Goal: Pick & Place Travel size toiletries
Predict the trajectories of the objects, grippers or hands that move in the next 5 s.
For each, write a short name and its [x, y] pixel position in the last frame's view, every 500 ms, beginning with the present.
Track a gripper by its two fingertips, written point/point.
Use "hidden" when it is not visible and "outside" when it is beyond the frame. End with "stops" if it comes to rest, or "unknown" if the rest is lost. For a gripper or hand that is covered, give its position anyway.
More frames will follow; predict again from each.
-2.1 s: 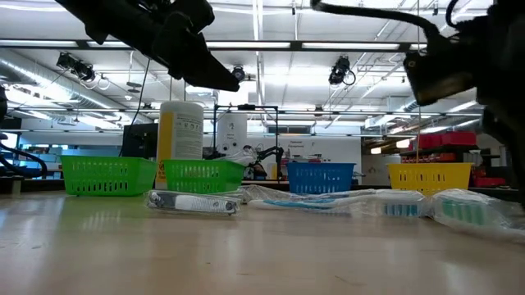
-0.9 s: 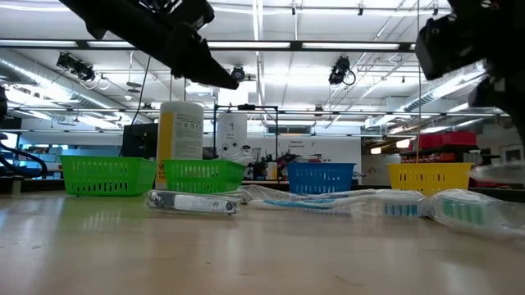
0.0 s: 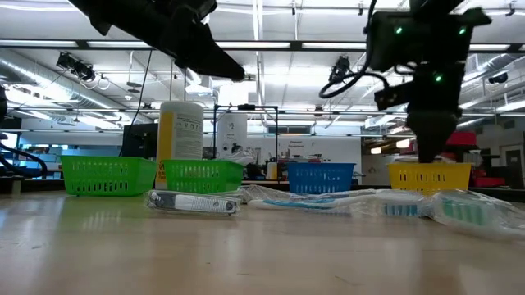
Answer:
yellow plastic basket: [429, 182] [422, 182] stops
robot's left gripper: [243, 76]/[243, 72] [243, 76]/[243, 71] [244, 73]/[243, 68] [244, 74]/[243, 68] [244, 74]/[243, 67] [243, 76]/[244, 65] [242, 78]/[243, 67] [234, 92]/[234, 83] [227, 92]/[223, 82] [226, 90]/[221, 79] [228, 90]/[225, 83]
robot's right gripper: [424, 165]/[425, 163] [419, 180]/[419, 178] [403, 171]/[405, 166] [337, 130]/[343, 130] [324, 104]/[326, 111] [312, 86]/[314, 96] [312, 86]/[315, 96] [312, 86]/[315, 96] [314, 93]/[318, 104] [325, 123]/[328, 132] [344, 158]/[339, 166]

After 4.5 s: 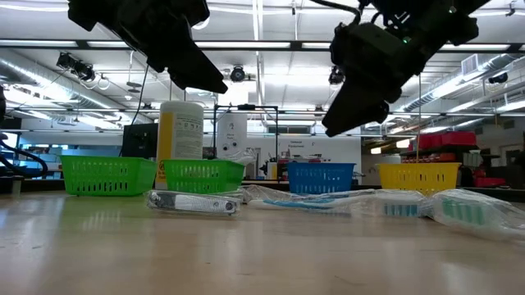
wrapped blue toothbrush: [335, 202] [332, 201] [330, 201] [318, 180] [303, 106] [302, 33] [304, 11] [295, 15] [286, 16] [259, 42] [228, 74]
robot's left gripper: [226, 90]/[221, 79] [228, 90]/[225, 83] [228, 90]/[225, 83] [228, 90]/[225, 83] [227, 91]/[224, 85] [246, 59]/[246, 52] outside outside outside outside [241, 47]/[242, 47]
robot's right gripper: [325, 123]/[328, 132] [344, 158]/[339, 166] [360, 213]/[353, 213] [355, 208]/[354, 208] [308, 110]/[308, 110] [313, 36]/[313, 36] [301, 13]/[301, 14] [295, 19]/[295, 20] [285, 21]/[285, 22] [285, 25]/[286, 27] [299, 69]/[301, 72]

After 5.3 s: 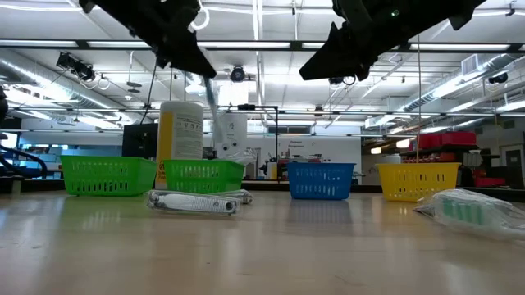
wrapped blue toothbrush: [210, 93] [198, 116] [199, 135] [205, 153] [210, 167] stops
robot's left gripper: [213, 75]/[214, 75] [204, 110]/[205, 109] [206, 136]/[208, 135] [212, 139]/[216, 137] [217, 125]/[220, 122] [219, 70]/[220, 66] [192, 83]/[188, 78] [191, 103]/[187, 97] [197, 97]/[194, 91] [208, 84]/[208, 77] [212, 78]/[212, 71]
robot's right gripper: [301, 73]/[303, 76] [301, 73]/[303, 76] [301, 74]/[303, 77] [303, 78]/[305, 81] [305, 82]/[307, 85] [306, 101]/[308, 106] [287, 86]/[288, 94] [335, 142]/[333, 146] [372, 142]/[357, 146] [388, 128]/[366, 137] [473, 176]/[426, 177]

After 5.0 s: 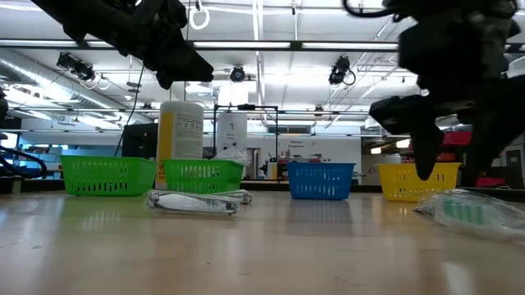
wrapped metal nail clipper: [447, 210] [447, 210] [449, 210] [422, 200] [376, 182] [336, 166] [323, 155] [314, 148] [322, 188] stops
robot's right gripper: [473, 176]/[426, 177] [484, 189]/[430, 182] [468, 223]/[417, 210] [447, 217]/[418, 212] [396, 198]/[376, 195] [308, 153]/[304, 149] [291, 132]/[293, 130] [299, 144]/[306, 145] [294, 141]/[303, 144] [303, 127]/[307, 135] [475, 84]/[469, 118]

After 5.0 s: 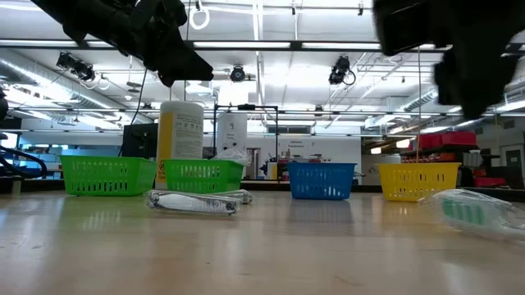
wrapped green toothbrush: [507, 220] [497, 222] [461, 203] [424, 184] [353, 124] [274, 53] [258, 40] [257, 38] [256, 37] [253, 42] [248, 78]
robot's left gripper: [212, 77]/[211, 71] [212, 76]/[211, 69] [211, 73]/[208, 65] [211, 73]/[208, 65] [212, 74]/[209, 66] [238, 63]/[235, 55] [266, 70]/[266, 58] [270, 49]/[270, 33] [271, 41]/[271, 35] [270, 49]/[270, 46] [259, 83]/[261, 82]
robot's right gripper: [475, 84]/[469, 118] outside/[508, 225] [446, 254]/[440, 254] [379, 208]/[379, 208] [282, 97]/[283, 98] [244, 21]/[245, 22] [244, 21]/[245, 22] [244, 20]/[245, 22] [243, 15]/[244, 17] [245, 25]/[246, 26] [264, 69]/[268, 72]

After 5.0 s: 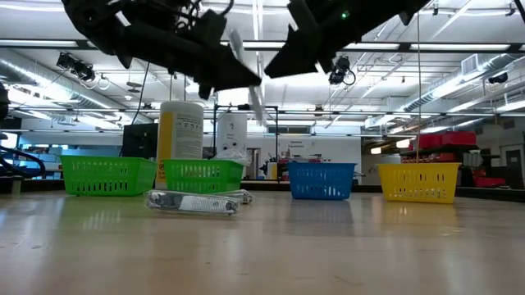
wrapped green toothbrush: [248, 78] [208, 122] [198, 132] [192, 140] [201, 146] [203, 164] stops
robot's left gripper: [259, 83]/[261, 82] [215, 130]/[216, 129] [203, 135]/[204, 134] [193, 143]/[195, 141] [196, 160]/[199, 159] [194, 161]/[202, 158] [201, 120]/[205, 115] [198, 116]/[199, 111] [196, 114]/[197, 110] [186, 103]/[189, 103] [184, 87]/[187, 85]
robot's right gripper: [264, 69]/[268, 72] [285, 97]/[288, 100] [285, 103]/[289, 105] [285, 103]/[288, 105] [284, 102]/[287, 105] [284, 102]/[287, 105] [277, 100]/[280, 103] [259, 100]/[259, 104] [253, 92]/[256, 94] [231, 108]/[232, 115] [234, 179]/[235, 180]

